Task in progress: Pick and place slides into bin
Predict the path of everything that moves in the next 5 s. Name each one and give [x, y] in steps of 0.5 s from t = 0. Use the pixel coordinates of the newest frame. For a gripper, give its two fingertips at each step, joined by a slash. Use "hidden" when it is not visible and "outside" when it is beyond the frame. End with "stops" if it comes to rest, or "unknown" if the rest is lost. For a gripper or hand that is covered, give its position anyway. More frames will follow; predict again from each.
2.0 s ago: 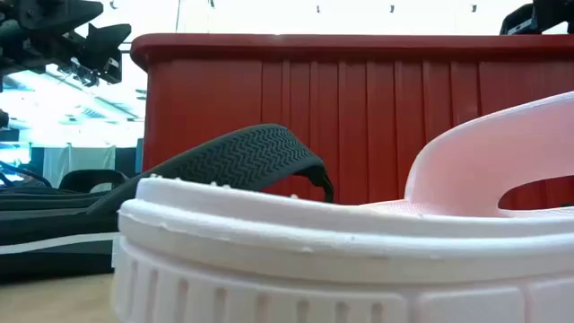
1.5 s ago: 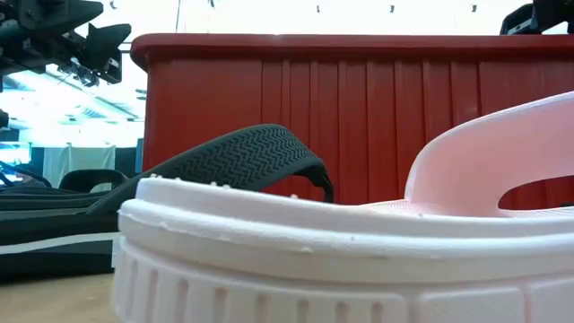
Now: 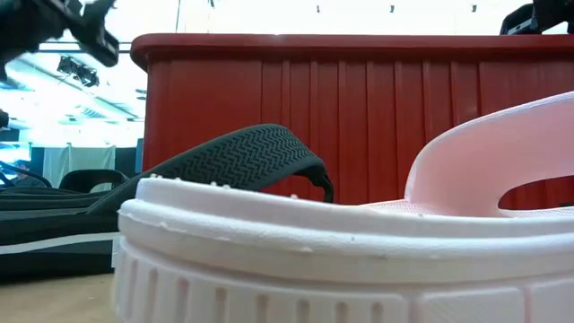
red plastic bin: [366, 145] [366, 145] [366, 145] [366, 145] [366, 145] [366, 145] [366, 145] [370, 145] [373, 145] [377, 145] [382, 144]
left gripper: [82, 0]/[117, 0] outside outside outside [76, 82]/[83, 85] [72, 97]/[78, 98] [68, 111]/[74, 110] [76, 138]/[81, 136] [83, 164]/[88, 162] [91, 190]/[96, 188] [93, 175]/[99, 173]

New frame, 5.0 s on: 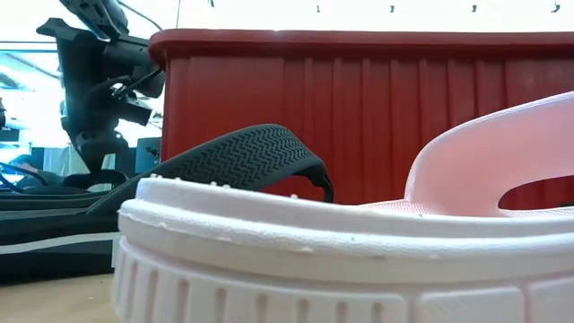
black slide sandal: [99, 191] [113, 124] [206, 14] hidden hidden hidden hidden hidden hidden hidden hidden
left gripper: [93, 175]/[99, 173] [111, 106]/[117, 104] outside [260, 76]/[267, 76] [270, 133]/[277, 133] [273, 170]/[289, 170] [265, 103]/[287, 103] outside outside outside outside

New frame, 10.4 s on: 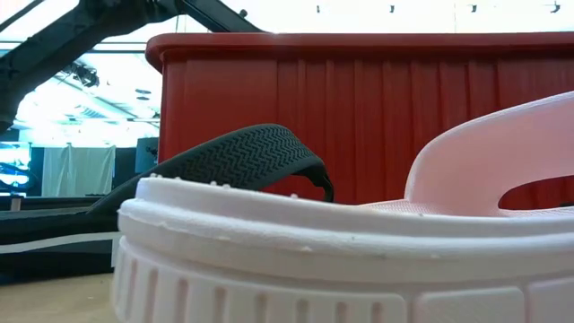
left gripper: [312, 184]/[321, 184] [304, 184]/[318, 184] [296, 184]/[316, 184] [291, 184]/[314, 184] outside outside outside outside outside outside outside
right gripper: outside outside outside outside outside [402, 52]/[411, 56] [391, 110]/[400, 111] [378, 163]/[387, 163] [372, 190]/[381, 190] [371, 196]/[380, 196] [364, 189]/[373, 189]

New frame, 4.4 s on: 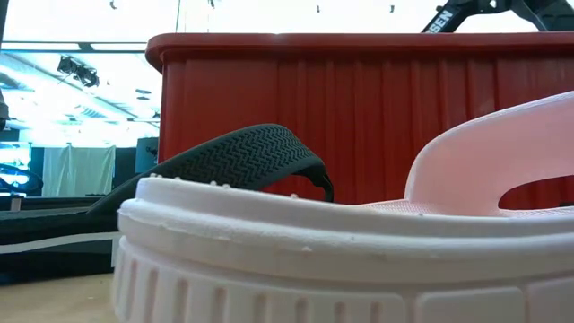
left gripper: outside outside outside outside outside outside outside [300, 179]/[323, 179] [300, 182]/[323, 182] [295, 189]/[316, 189] [291, 193]/[309, 193]
right gripper: [372, 197]/[381, 197] [365, 191]/[374, 191] [359, 184]/[368, 184] [367, 174]/[376, 174] [367, 84]/[373, 89] [371, 27]/[376, 36] [380, 23]/[383, 32] [388, 19]/[390, 28] [392, 18]/[393, 28] [392, 21]/[393, 30] [392, 24]/[393, 32]

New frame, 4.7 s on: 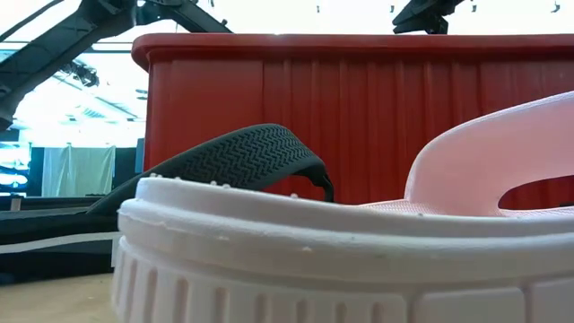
left gripper: [291, 193]/[312, 193] [291, 193]/[308, 193] [291, 193]/[303, 193] [298, 177]/[307, 177] [302, 140]/[311, 140] [302, 142]/[311, 142] [303, 164]/[313, 164] [299, 164]/[317, 164] [288, 121]/[310, 121] [274, 58]/[296, 58] outside
right gripper: [392, 22]/[393, 31] [392, 24]/[394, 33] [392, 27]/[394, 34] [392, 30]/[396, 37] [396, 35]/[400, 42] [400, 39]/[404, 46] [403, 42]/[407, 49] [406, 44]/[411, 50] [411, 40]/[416, 46] [416, 31]/[422, 39] outside

